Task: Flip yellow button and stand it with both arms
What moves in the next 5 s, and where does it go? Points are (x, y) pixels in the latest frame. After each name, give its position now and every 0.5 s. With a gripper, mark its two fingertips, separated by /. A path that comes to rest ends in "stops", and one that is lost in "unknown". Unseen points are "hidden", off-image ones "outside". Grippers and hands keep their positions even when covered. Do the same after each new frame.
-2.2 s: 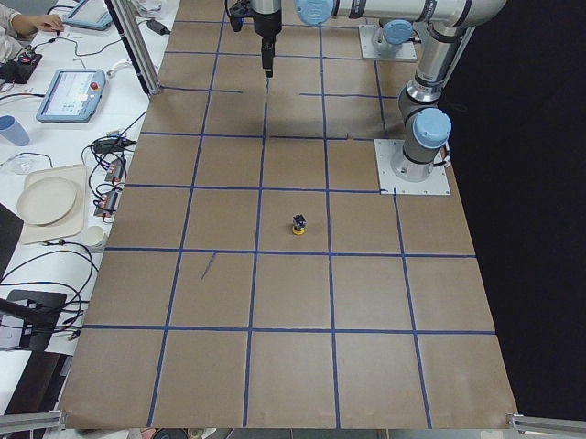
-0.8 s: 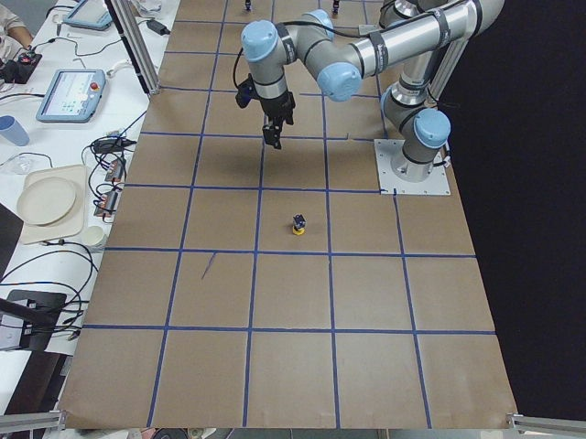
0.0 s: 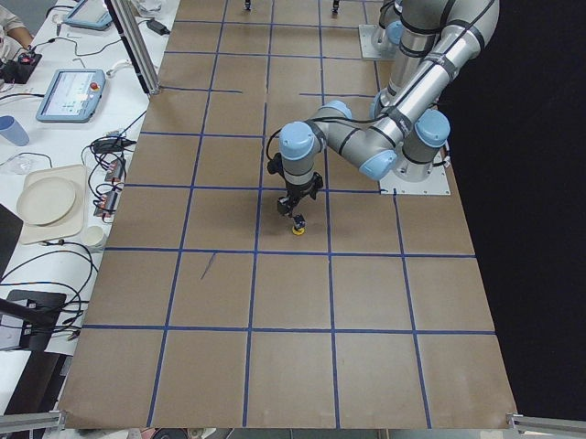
robot's left gripper: (291, 215)/(313, 199) (288, 223)/(313, 213) (288, 222)/(312, 213) (291, 223)/(313, 215) (291, 225)/(310, 219) (295, 225)/(305, 222) (294, 213)/(303, 210) (301, 153)/(310, 150) (302, 81)/(311, 79) (293, 27)/(303, 25) outside

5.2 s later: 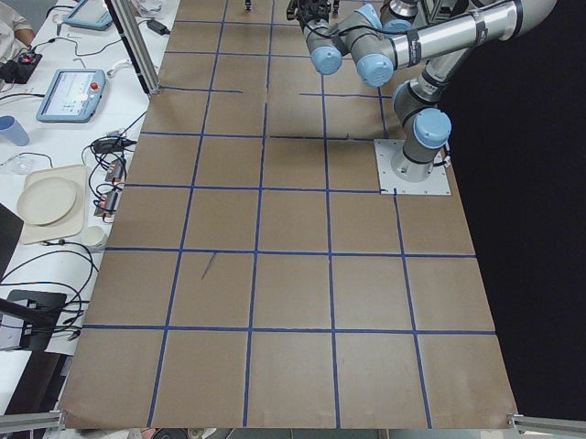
robot's left gripper: outside outside outside outside outside outside outside (287, 19)/(310, 2) (275, 63)/(291, 40) (262, 100)/(272, 77) (263, 91)/(270, 70)

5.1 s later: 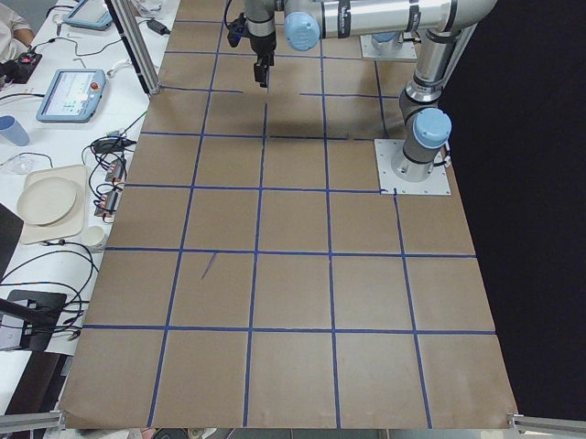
robot's left gripper: (265, 87)/(271, 68) (276, 84)/(280, 65) (287, 84)/(288, 67) (295, 78)/(296, 59) (290, 70)/(292, 51) (264, 68)/(268, 50) (272, 73)/(276, 55) (280, 77)/(283, 59) (280, 80)/(282, 61) (277, 78)/(280, 59) (275, 84)/(277, 66)

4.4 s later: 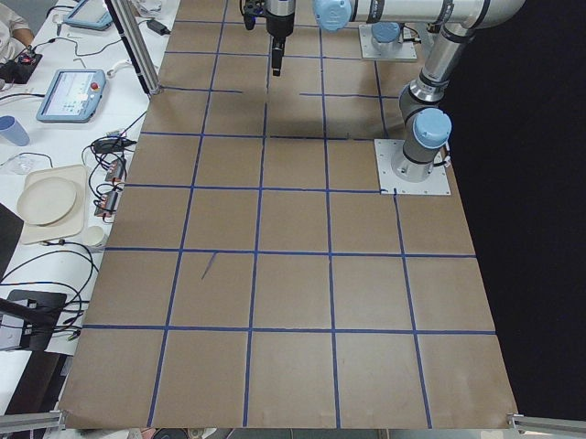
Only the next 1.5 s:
robot's left gripper: (277, 77)/(279, 58) (277, 82)/(279, 63) (269, 88)/(271, 70) (273, 85)/(275, 67)

